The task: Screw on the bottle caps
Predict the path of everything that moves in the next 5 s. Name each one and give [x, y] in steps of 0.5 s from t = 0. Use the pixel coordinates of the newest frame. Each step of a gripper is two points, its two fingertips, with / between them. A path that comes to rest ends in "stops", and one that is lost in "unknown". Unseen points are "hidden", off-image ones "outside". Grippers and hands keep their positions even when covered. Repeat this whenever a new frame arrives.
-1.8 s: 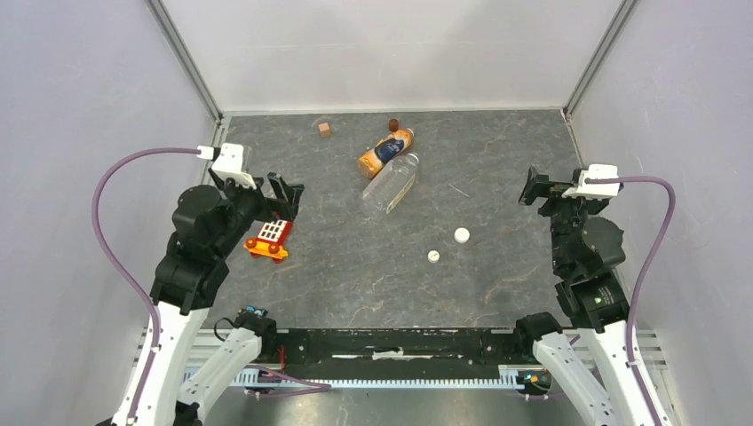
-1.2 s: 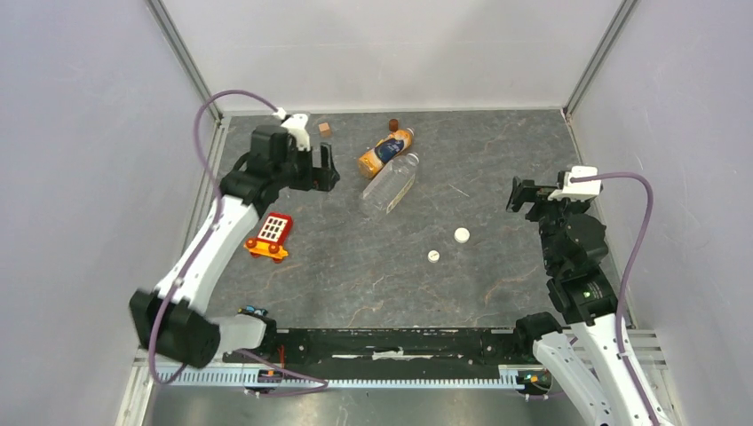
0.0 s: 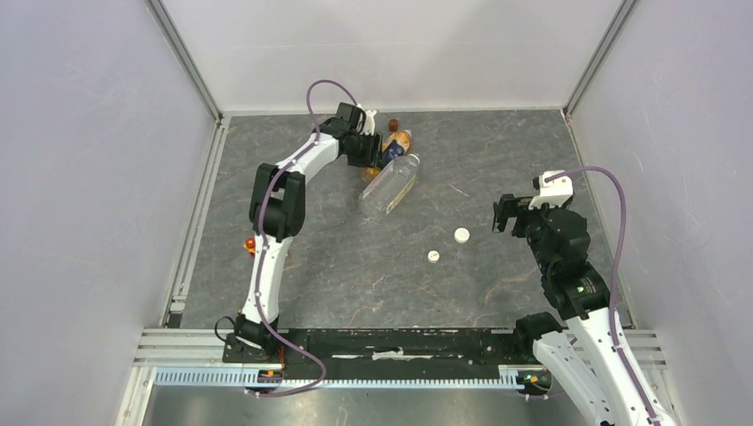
orange bottle with blue label: [386, 152] [351, 162] [338, 214] [326, 261] [324, 262] [323, 263] [322, 251] [313, 232] [309, 228] [310, 229] [315, 233]
robot's left gripper: [370, 167]/[383, 168] [331, 178]/[347, 180] [311, 254]/[330, 253] [306, 278]/[336, 273] [306, 263]/[338, 261] [306, 267]/[336, 269] [316, 258]/[332, 259] [312, 225]/[328, 229] [306, 223]/[321, 229] [309, 225]/[324, 231] [313, 226]/[327, 234]
robot's right gripper: [496, 202]/[534, 199] [484, 207]/[519, 201] [466, 221]/[498, 212] [466, 238]/[497, 230] [468, 238]/[499, 231] [461, 246]/[490, 237] [434, 250]/[460, 237] [431, 254]/[448, 245] [432, 258]/[445, 251] [429, 260]/[441, 253] [431, 258]/[439, 253]

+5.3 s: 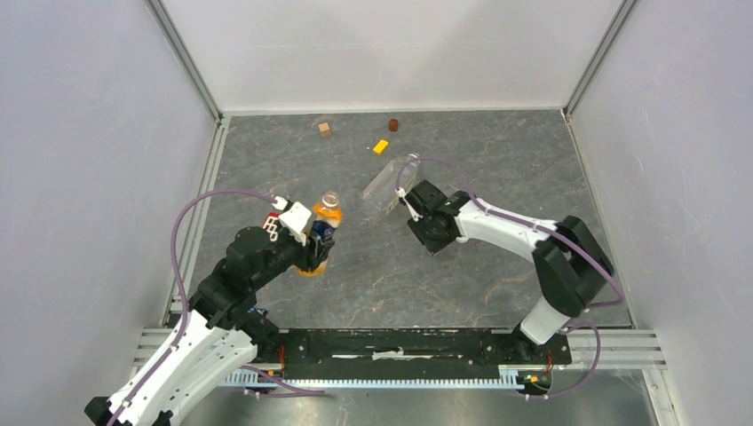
orange bottle with blue label: [319, 237] [335, 241] [343, 245] [344, 247] [344, 251] [342, 257] [338, 268] [341, 272] [343, 272] [342, 262] [343, 252]
small white bottle cap: [432, 249] hidden [395, 228] [382, 234] [377, 240] [377, 245] [378, 253] [380, 256] [379, 258] [376, 246] [377, 238]
robot's left gripper: [319, 230]/[334, 241] [340, 234]/[349, 251] [348, 238]/[354, 256] [350, 240]/[354, 258] [349, 243]/[352, 260] [346, 252]/[348, 269] [346, 263]/[347, 280] [351, 270]/[350, 286] [353, 268]/[352, 285] [349, 257]/[352, 273] [346, 240]/[352, 256]
robot's right gripper: [431, 251]/[438, 246] [416, 218]/[423, 210] [396, 234]/[399, 224] [382, 239]/[384, 228] [380, 245]/[381, 233] [379, 250]/[380, 238] [381, 258]/[380, 246] [384, 261]/[382, 249] [382, 266]/[380, 254] [377, 251]/[379, 240] [378, 234]/[384, 230]

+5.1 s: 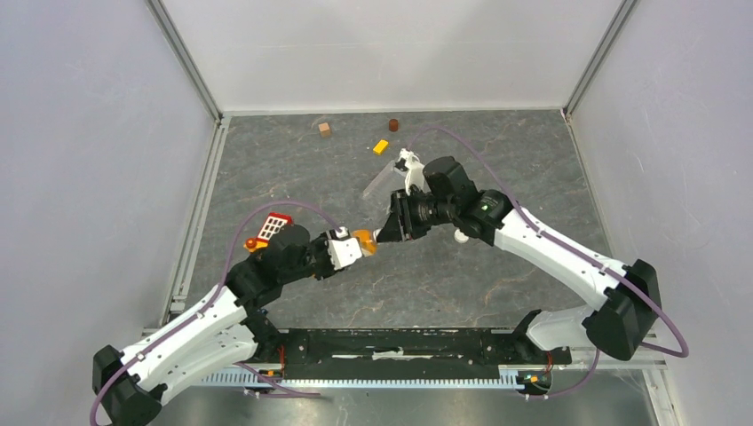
orange bottle with blue label: [344, 251] [351, 256] [358, 259] [361, 264] [365, 265] [366, 265] [365, 264] [364, 250] [360, 242] [358, 240] [361, 249]
small white bottle cap: [378, 237] [384, 246] [394, 249] [402, 254] [406, 255] [407, 255] [407, 255] [400, 241] [393, 235] [392, 236] [400, 245]
robot's left gripper: [345, 243]/[350, 258] [353, 241]/[358, 256] [358, 255]/[361, 270] [370, 262]/[371, 278] [373, 263]/[373, 279] [374, 262]/[374, 278] [374, 262]/[373, 278] [367, 245]/[369, 261] [349, 227]/[352, 242] [350, 234]/[353, 249] [364, 250]/[364, 266]
robot's right gripper: [378, 238]/[385, 236] [377, 236]/[390, 236] [396, 239]/[405, 217] [418, 269]/[415, 241] [416, 266]/[409, 241] [413, 264]/[407, 246] [410, 262]/[407, 250] [404, 249]/[403, 237] [387, 240]/[391, 237] [405, 249]/[410, 223] [415, 268]/[410, 241]

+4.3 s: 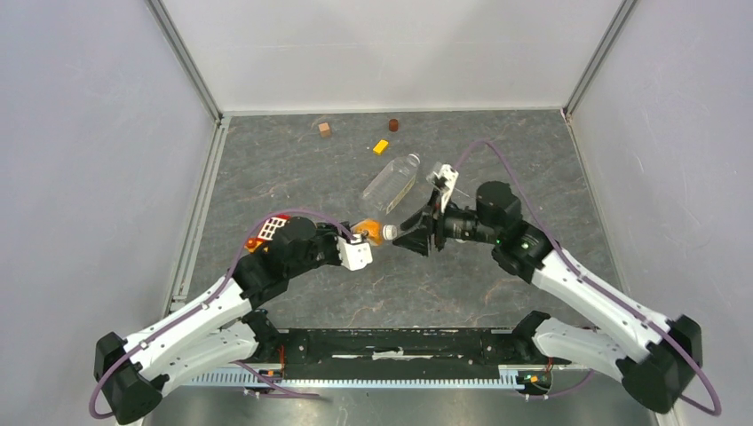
orange bottle with blue label: [356, 238] [360, 246] [364, 254] [365, 254] [362, 247] [358, 240] [359, 234] [369, 240] [367, 247] stops
small white bottle cap: [389, 233] [398, 242] [406, 252] [407, 253] [401, 244] [395, 235] [396, 228] [408, 237] [413, 245] stops
robot's left gripper: [349, 225]/[352, 240] [361, 246]/[361, 262] [368, 252]/[368, 268] [372, 252]/[371, 268] [369, 251]/[368, 267] [358, 230]/[360, 246] [354, 218]/[358, 233] [367, 232]/[367, 248] [372, 242]/[371, 258] stops
robot's right gripper: [393, 240]/[400, 226] [413, 263]/[410, 234] [416, 267]/[411, 247] [415, 264]/[411, 249] [410, 261]/[407, 249] [395, 238]/[399, 232] [394, 230]/[399, 224] [414, 252]/[416, 221] [418, 259]/[415, 236] [416, 255]/[414, 242] [411, 251]/[410, 239]

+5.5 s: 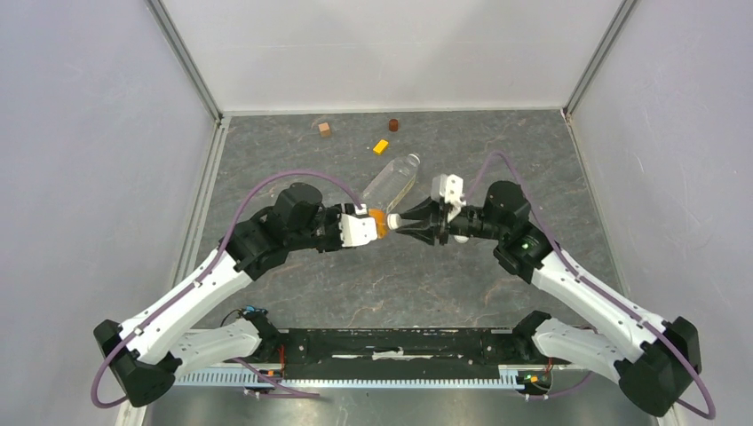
orange bottle with blue label: [356, 227] [361, 212] [376, 199] [382, 199] [392, 196] [408, 186] [468, 160] [501, 159] [499, 164] stops
small white bottle cap: [393, 221] [394, 201] [402, 179] [409, 171] [419, 164] [421, 154] hidden hidden hidden hidden hidden
robot's left gripper: [352, 219]/[355, 236] [352, 200]/[357, 216] [367, 194]/[376, 207] [383, 191]/[392, 205] [399, 192]/[407, 206] [375, 181]/[398, 211] [335, 222]/[360, 246] [331, 234]/[360, 252] [326, 224]/[357, 240] stops
robot's right gripper: [395, 228]/[397, 218] [394, 217]/[400, 203] [398, 225]/[408, 192] [404, 184]/[425, 163] [406, 166]/[416, 160] [411, 147]/[420, 142] [474, 121]/[486, 119] [507, 125]/[519, 125] [501, 135]/[512, 134] [494, 139]/[513, 136] [490, 141]/[520, 136]

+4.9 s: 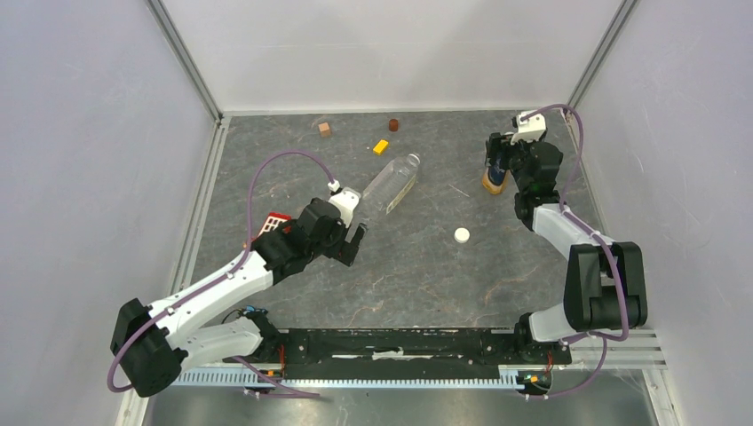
clear plastic bottle: [389, 185] [389, 185] [389, 185] [389, 185] [390, 185] [387, 192] [366, 202] [348, 203] [339, 220] stops
robot's left gripper: [326, 229]/[356, 246] [326, 229]/[356, 246] [334, 224]/[363, 242] [362, 180]/[391, 195] [381, 173]/[407, 187] [379, 192]/[401, 206] [354, 192]/[376, 212] [333, 199]/[356, 224] [329, 208]/[352, 233] stops
robot's right gripper: [489, 141]/[519, 136] [491, 142]/[522, 138] [507, 132]/[544, 129] [523, 138]/[564, 138] [514, 168]/[554, 167] [486, 185]/[521, 177] [445, 218]/[471, 204] [445, 233]/[469, 217] [459, 237]/[476, 227] [457, 238]/[471, 231] [457, 238]/[469, 231]

